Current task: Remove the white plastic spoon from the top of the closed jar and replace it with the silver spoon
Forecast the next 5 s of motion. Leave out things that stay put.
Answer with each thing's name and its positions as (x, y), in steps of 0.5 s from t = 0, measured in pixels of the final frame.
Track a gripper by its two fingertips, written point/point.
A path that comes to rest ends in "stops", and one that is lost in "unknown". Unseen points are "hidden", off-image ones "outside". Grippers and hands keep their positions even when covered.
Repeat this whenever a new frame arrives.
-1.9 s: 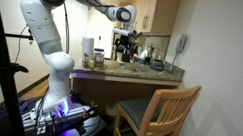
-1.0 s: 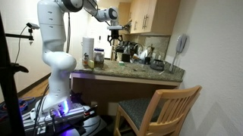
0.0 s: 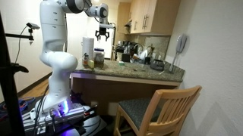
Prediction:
white plastic spoon: (99, 48) (99, 48) (99, 48) (99, 48) (99, 48) (102, 46) (109, 43) (116, 46) (124, 50) (130, 57) (135, 62)
gripper: (106, 41)/(99, 41) (103, 42)/(95, 42) (102, 46)/(95, 46) (101, 49)/(94, 48) (100, 49)/(97, 49) (100, 48)/(99, 48) (111, 43)/(110, 43) (113, 43)/(113, 42) (128, 52)/(127, 51) (131, 55)/(130, 55) (136, 62)/(136, 62)

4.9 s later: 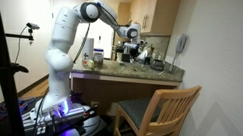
white plastic spoon: (133, 60) (139, 66) (138, 68) (138, 70) stops
gripper: (135, 60)/(134, 60) (139, 66)/(138, 66) (138, 68)/(138, 68) (138, 71)/(137, 71) (137, 72)/(137, 71) (138, 73)/(138, 72) (142, 66)/(139, 64) (142, 62)/(138, 59) (140, 65)/(137, 62) (140, 69)/(137, 66) (140, 71)/(137, 69)

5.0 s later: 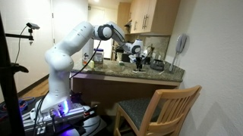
silver spoon: (138, 70) (138, 70) (138, 67) (133, 56) (129, 52) (122, 46) (113, 39) (108, 39) (103, 40) (100, 43) (100, 45)
gripper: (140, 71)/(137, 69) (140, 71)/(139, 70) (139, 69)/(139, 69) (137, 56)/(137, 56) (135, 51)/(135, 51) (128, 42)/(127, 42) (115, 38)/(115, 38) (113, 39)/(112, 39) (102, 38)/(101, 38) (101, 43)/(100, 43) (100, 45)/(100, 45)

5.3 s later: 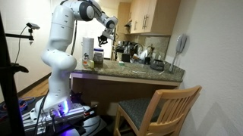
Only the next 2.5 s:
gripper: (100, 46)/(99, 46) (99, 48)/(99, 47) (98, 49)/(97, 48) (98, 49)/(97, 48) (102, 48)/(97, 46) (105, 41)/(98, 39)

